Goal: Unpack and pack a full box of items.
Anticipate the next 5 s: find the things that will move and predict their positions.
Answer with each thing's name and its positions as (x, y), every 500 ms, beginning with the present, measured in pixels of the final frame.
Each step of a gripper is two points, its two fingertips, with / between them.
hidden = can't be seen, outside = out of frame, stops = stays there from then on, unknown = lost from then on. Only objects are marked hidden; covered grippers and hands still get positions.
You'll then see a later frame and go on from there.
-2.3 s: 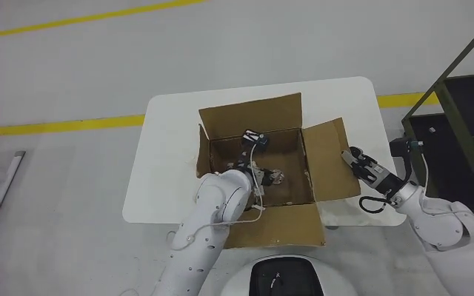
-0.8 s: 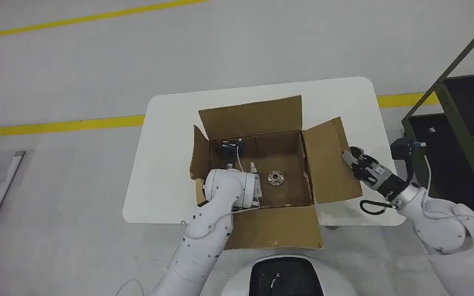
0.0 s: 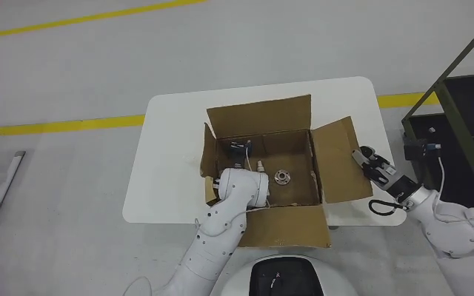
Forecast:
clear plastic bottle: (238, 184) (237, 184) (236, 184) (236, 184) (235, 184) (235, 184) (224, 174) (214, 164) (202, 157) (185, 160) (171, 163)
robot's left gripper: (217, 178)/(258, 184) (216, 179)/(256, 185) (219, 179)/(255, 186) (219, 181)/(255, 188) (220, 182)/(250, 188) (224, 185)/(246, 189) (228, 181)/(249, 185) (229, 165)/(253, 168) (189, 150)/(215, 150) (167, 158)/(192, 156) (160, 152)/(185, 149)

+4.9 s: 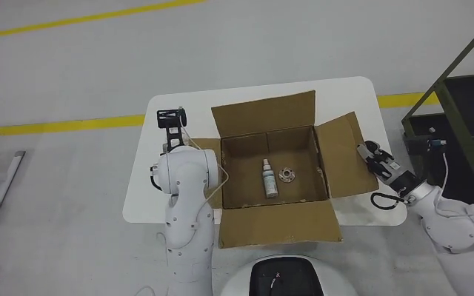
clear plastic bottle: (171, 163) hidden hidden hidden hidden hidden hidden hidden hidden hidden (153, 195)
robot's left gripper: (166, 152)/(191, 150) (131, 155)/(159, 150) (149, 171)/(174, 173) (150, 172)/(174, 173) (150, 172)/(174, 173) (160, 179)/(183, 182) (157, 187)/(179, 188) (159, 191)/(179, 192) (150, 187)/(188, 191) (126, 182)/(171, 181) (111, 175)/(161, 171)
robot's right gripper: (357, 145)/(358, 145) (359, 144)/(371, 140) (379, 132)/(382, 130) (329, 146)/(329, 146) (310, 146)/(311, 145) (303, 158)/(303, 157) (301, 164)/(301, 164) (298, 163)/(298, 163) (299, 163)/(300, 163) (299, 155)/(299, 155) (298, 144)/(298, 144)

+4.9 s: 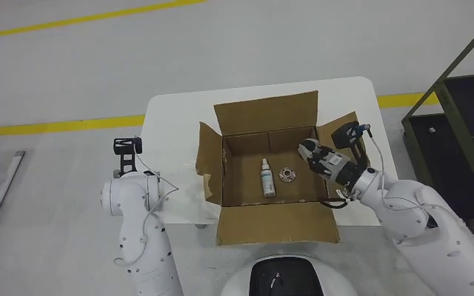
small white spray bottle: (267, 179) (267, 179) (267, 179) (267, 179) (267, 179) (267, 179) (267, 179) hidden hidden (261, 159) (293, 137)
robot's right gripper: (297, 146)/(298, 146) (295, 145)/(295, 145) (281, 148)/(281, 148) (277, 150)/(277, 150) (263, 166)/(263, 165) (256, 172)/(275, 169) (255, 175)/(277, 171) (255, 178)/(275, 175) (259, 178)/(270, 176) (248, 154)/(260, 151) (287, 135)/(298, 134)

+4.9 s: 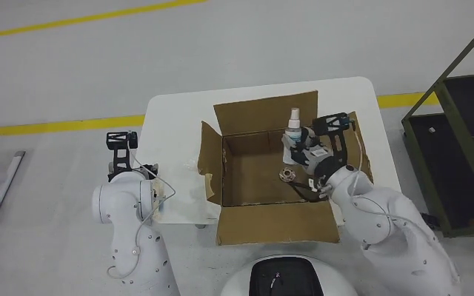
small white spray bottle: (293, 138) (297, 137) (438, 121) (384, 181) (368, 197) stops
robot's right gripper: (284, 137)/(296, 134) (289, 134)/(300, 133) (428, 116)/(446, 118) (373, 182)/(387, 182) (363, 190)/(376, 189) (356, 182)/(402, 180) (383, 103)/(431, 96) (287, 148)/(287, 147) (285, 159)/(285, 158) (286, 161)/(286, 160) (277, 171)/(289, 162)

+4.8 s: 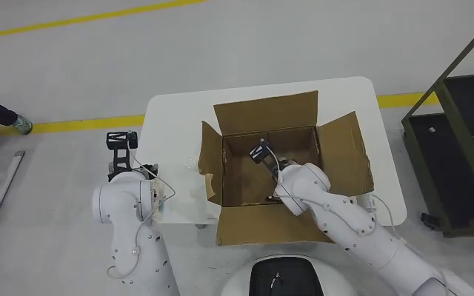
round metal flange: hidden hidden hidden hidden hidden hidden (258, 157) (269, 144) (350, 124) (391, 155) (390, 172)
robot's right gripper: (280, 168)/(282, 165) (277, 174)/(292, 162) (278, 177)/(293, 166) (278, 177)/(290, 169) (276, 171)/(282, 167) (261, 153)/(268, 150) (259, 151)/(263, 151) (262, 144)/(265, 143) (353, 114)/(358, 114) (403, 149)/(411, 151) (389, 175)/(398, 177)

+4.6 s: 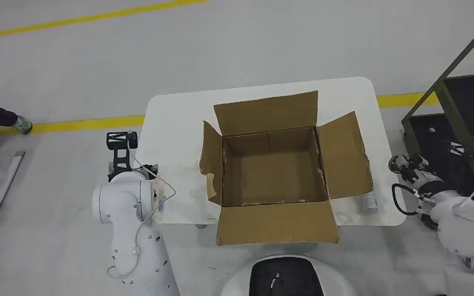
round metal flange: (396, 164) (389, 174) (381, 184) (378, 188) stops
robot's left gripper: (109, 170)/(160, 166) (109, 170)/(160, 166) (109, 170)/(160, 166) (109, 170)/(160, 166) (109, 170)/(160, 166) (112, 172)/(162, 169) (125, 182)/(169, 190) (128, 185)/(171, 189) (126, 191)/(166, 182) (123, 193)/(163, 186) (126, 193)/(165, 187)
robot's right gripper: (399, 158)/(407, 160) (385, 178)/(395, 179) (376, 182)/(387, 184) (377, 159)/(392, 161) (409, 123)/(409, 123) stops

